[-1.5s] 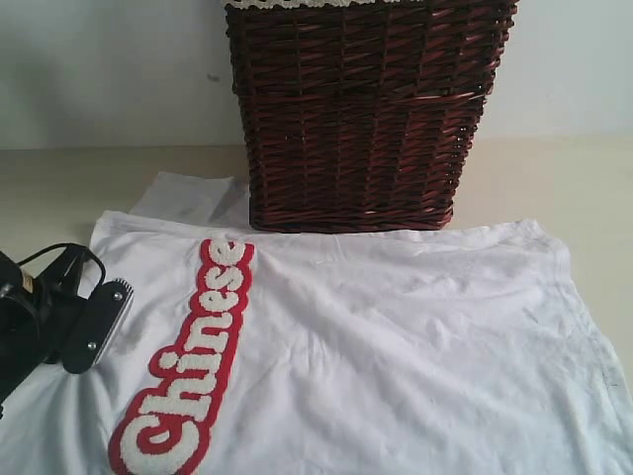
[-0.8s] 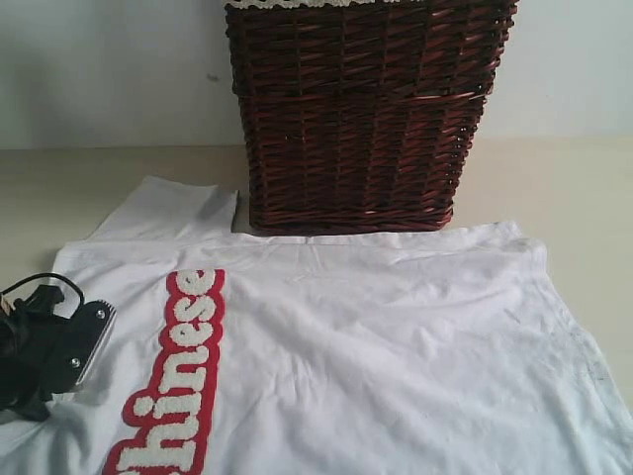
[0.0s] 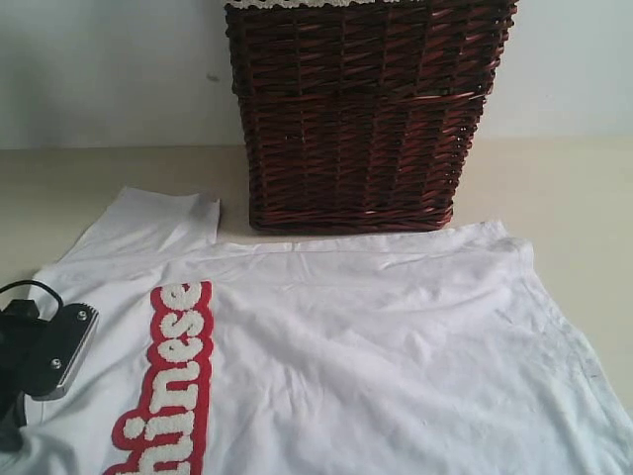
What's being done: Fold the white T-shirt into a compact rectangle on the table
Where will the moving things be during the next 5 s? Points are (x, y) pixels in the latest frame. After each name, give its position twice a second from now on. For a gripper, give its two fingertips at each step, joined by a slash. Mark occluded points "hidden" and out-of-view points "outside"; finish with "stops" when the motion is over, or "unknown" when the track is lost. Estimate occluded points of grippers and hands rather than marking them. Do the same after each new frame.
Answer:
robot's left gripper: (19, 440)/(18, 444) (49, 395)/(29, 446) (28, 361)/outside (70, 356)/(38, 461) (54, 383)/outside (67, 366)/(13, 466) (58, 372)/(11, 470) (49, 378)/(14, 467) (41, 393)/(16, 458) (56, 385)/(29, 455) (58, 387)/(29, 456)

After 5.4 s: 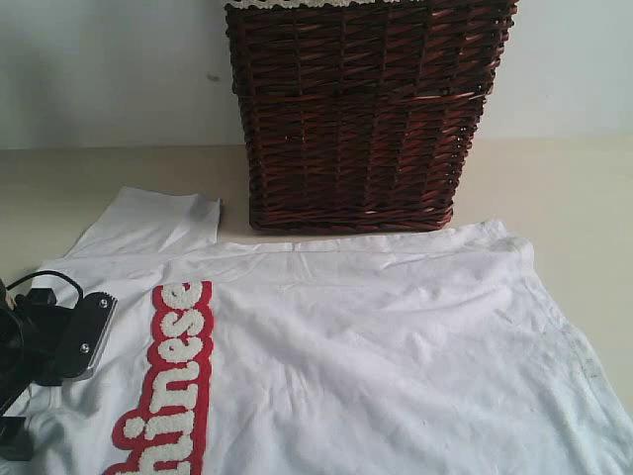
robot's right gripper: outside outside outside outside (585, 280)/(592, 244) (590, 164)/(599, 158) (591, 278)/(589, 267) (623, 385)/(586, 313) (588, 390)/(546, 321) (586, 399)/(546, 332) (574, 367)/(567, 355)

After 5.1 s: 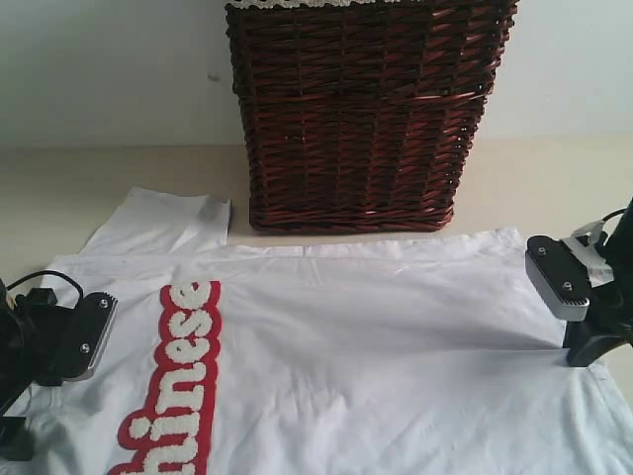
white T-shirt with red lettering: (311, 366) (311, 364) (311, 364) (311, 364) (312, 365) (313, 365) (313, 365) (313, 365) (313, 364) (313, 362) (313, 334)
robot's left gripper: (58, 387)/(28, 456) (58, 387)/(28, 457) (58, 387)/(28, 457) (58, 387)/(28, 457) (59, 387)/(29, 456) (59, 387)/(29, 456) (59, 387)/(29, 456) (59, 387)/(29, 456) (56, 395)/(37, 439) (52, 415)/(49, 423) (71, 271)/(72, 280)
robot's right gripper: (579, 367)/(576, 361) (594, 384)/(562, 325) (592, 383)/(562, 320) (588, 407)/(563, 350) (586, 386)/(583, 380) (586, 386)/(585, 384) (586, 384)/(585, 381) (585, 383)/(584, 381) (585, 383)/(584, 381) (585, 378)/(585, 376) (598, 266)/(598, 264)

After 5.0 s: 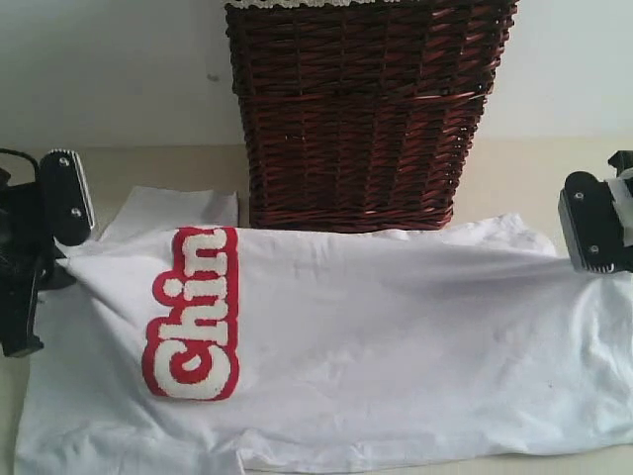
white T-shirt with red lettering: (313, 334) (299, 198) (293, 135) (292, 241) (304, 439) (306, 460) (303, 461) (302, 444) (302, 416) (302, 394) (301, 387)
robot's left gripper: (71, 271)/(72, 280) outside outside outside outside outside outside outside outside (6, 295)/(13, 302) (22, 306)/(28, 313)
robot's right gripper: (598, 266)/(598, 264) outside outside outside outside outside outside outside outside outside outside

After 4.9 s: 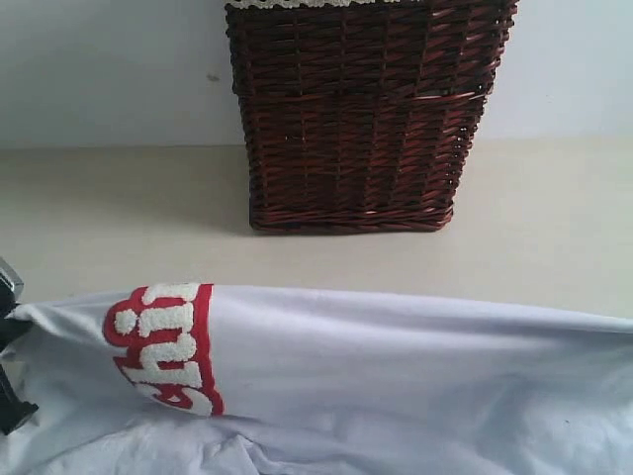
white T-shirt with red lettering: (302, 388) (297, 382) (293, 377) (287, 370) (287, 370) (287, 369) (288, 359) (289, 347) (288, 353) stops
robot's left gripper: (21, 312)/(28, 319) (39, 295)/(46, 302) (62, 247)/(105, 280) (29, 142)/(111, 182) outside/(21, 130) (155, 301)/(156, 301) (186, 297)/(187, 297) (189, 301)/(189, 301) (194, 285)/(195, 285) (186, 180)/(187, 180) (90, 5)/(92, 5)
robot's right gripper: outside outside outside outside outside (605, 357)/(605, 356) (575, 387)/(576, 386) (604, 359)/(604, 359) (588, 325)/(588, 325) (563, 341)/(563, 341) outside

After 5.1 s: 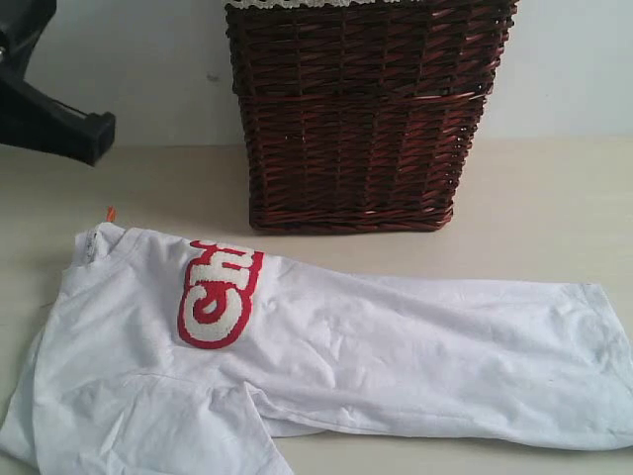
robot's left gripper: outside (54, 34)/(55, 35) (55, 36)/(56, 37) (52, 57)/(53, 57) (23, 183)/(24, 183) (94, 286)/(95, 287) (15, 307)/(16, 308) (10, 306)/(11, 307) outside (43, 394)/(43, 394) outside

